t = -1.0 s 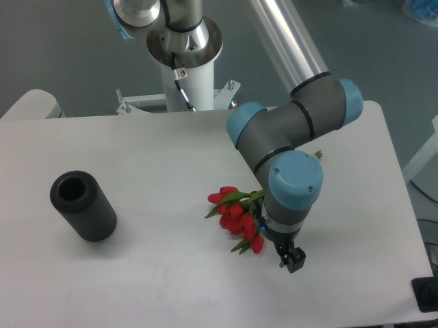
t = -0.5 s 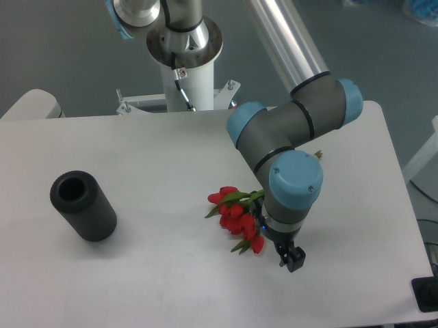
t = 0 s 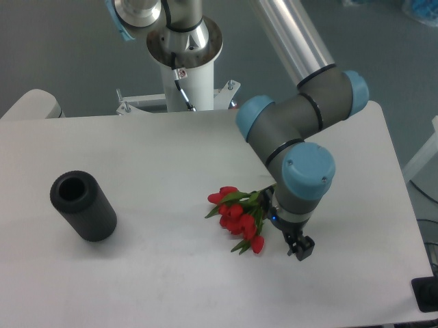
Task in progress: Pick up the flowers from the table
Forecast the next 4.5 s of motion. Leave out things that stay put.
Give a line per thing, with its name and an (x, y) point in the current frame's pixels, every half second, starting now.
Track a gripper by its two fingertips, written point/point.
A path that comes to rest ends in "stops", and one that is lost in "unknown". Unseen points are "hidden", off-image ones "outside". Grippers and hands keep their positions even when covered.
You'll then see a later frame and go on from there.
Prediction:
bouquet of red tulips: (251, 208) (251, 208) (251, 208) (251, 208) (251, 207) (248, 205) (250, 206) (254, 211) (259, 223) (262, 233)
gripper: (288, 251)/(265, 219) (304, 231)/(281, 199) (305, 214)/(283, 185) (293, 206)/(271, 178) (284, 201)/(263, 175) (273, 197)/(261, 183) (265, 197)/(262, 193) (274, 200)/(272, 199) (281, 212)/(281, 212) (283, 220)/(282, 219)

